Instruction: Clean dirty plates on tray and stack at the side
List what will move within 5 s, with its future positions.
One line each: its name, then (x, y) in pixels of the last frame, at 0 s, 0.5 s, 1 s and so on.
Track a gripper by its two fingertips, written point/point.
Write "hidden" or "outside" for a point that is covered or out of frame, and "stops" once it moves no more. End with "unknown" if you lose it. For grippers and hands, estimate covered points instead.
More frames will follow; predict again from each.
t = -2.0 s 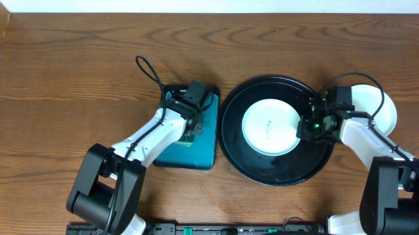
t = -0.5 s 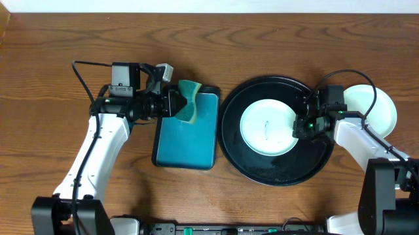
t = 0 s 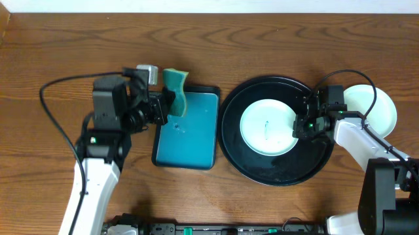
green and yellow sponge: (175, 92) (174, 104) (175, 111) (175, 112) (176, 124) (187, 125) (228, 121) (251, 129) (253, 134) (253, 137) (252, 138)
white plate: (269, 127) (269, 127) (269, 127) (269, 127) (259, 130) (253, 132) (253, 132) (253, 132) stops
left gripper: (172, 93)/(174, 97) (170, 106)/(174, 110) (171, 111)/(175, 115) (172, 112)/(175, 116) (171, 125)/(180, 128) (181, 126)/(193, 128) (222, 120)/(233, 125) (246, 126)/(256, 133) (247, 131)/(258, 137) (247, 134)/(259, 139) (247, 135)/(259, 140)
right gripper: (293, 130)/(295, 126) (293, 130)/(295, 126) (293, 130)/(295, 126) (293, 130)/(294, 126) (284, 131)/(285, 127) (277, 132)/(278, 128) stops

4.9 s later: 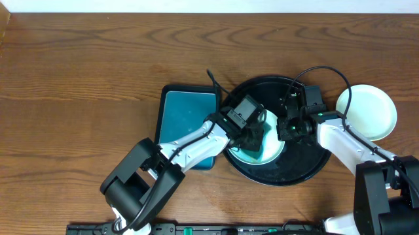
green and yellow sponge: (253, 139) (249, 133) (247, 129) hidden (189, 121) (188, 128) stops
white plate: (255, 136) (254, 131) (253, 130) (253, 132) (252, 132) (254, 131) (260, 129) (278, 116) (285, 111) (275, 109) (266, 109)
left gripper: (247, 136)/(259, 141) (244, 131)/(256, 137) (237, 126)/(248, 133) (217, 120)/(228, 127) (184, 120)/(196, 123) (182, 126)/(195, 129) stops
right gripper: (278, 133)/(279, 129) (277, 132)/(278, 128) (277, 132)/(278, 128) (277, 132)/(279, 128) (277, 132)/(278, 128) (280, 130)/(281, 126) (287, 129)/(288, 125) (302, 124)/(305, 120) (301, 122)/(305, 119) (287, 121)/(292, 118) (280, 121)/(285, 118)

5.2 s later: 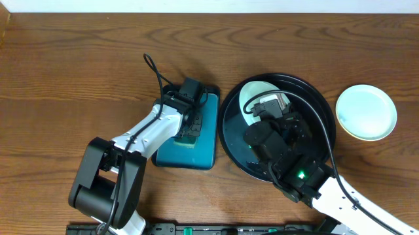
green and yellow sponge: (187, 129) (187, 129) (187, 119) stops
white plate: (264, 110) (272, 106) (272, 106) (272, 106) (272, 106) (273, 106) (275, 105) (280, 100) (284, 95) (298, 97) (317, 102)
left gripper: (181, 128)/(194, 131) (181, 128)/(194, 131) (181, 120)/(194, 123) (181, 122)/(194, 125) (178, 123)/(192, 126) (165, 122)/(185, 123) (151, 125)/(173, 121) stops
right gripper: (278, 121)/(283, 119) (284, 120)/(289, 117) (284, 120)/(289, 117) (284, 120)/(289, 117) (284, 120)/(289, 117) (284, 120)/(289, 117) (286, 119)/(291, 116) (289, 115)/(294, 112) (293, 111)/(298, 108) (307, 112)/(312, 110) (329, 118)/(334, 116)

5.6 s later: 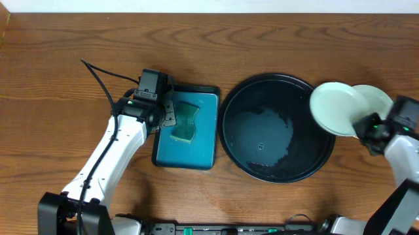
white plate: (340, 109) (363, 113) (365, 108) (365, 103) stops
left gripper: (151, 126)/(174, 122) (151, 126)/(174, 122) (151, 126)/(174, 122) (152, 128)/(175, 123) (138, 138)/(165, 131) (133, 141)/(161, 140) (130, 142)/(159, 149) (127, 144)/(158, 158) stops
right gripper: (355, 125)/(359, 123) (373, 130)/(376, 130) (359, 117)/(367, 124) (305, 119)/(310, 102) (289, 123)/(291, 102) (291, 133)/(299, 114) (296, 144)/(314, 128) (302, 154)/(329, 142) (304, 152)/(336, 143) (305, 138)/(343, 133) (300, 135)/(338, 131)

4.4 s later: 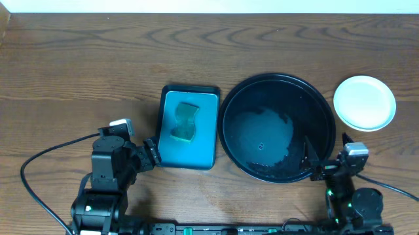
left gripper: (126, 144)/(157, 160) (126, 144)/(157, 160) (126, 144)/(157, 160) (126, 144)/(157, 160) (126, 144)/(157, 159) (127, 137)/(156, 143) (126, 131)/(156, 134) stops

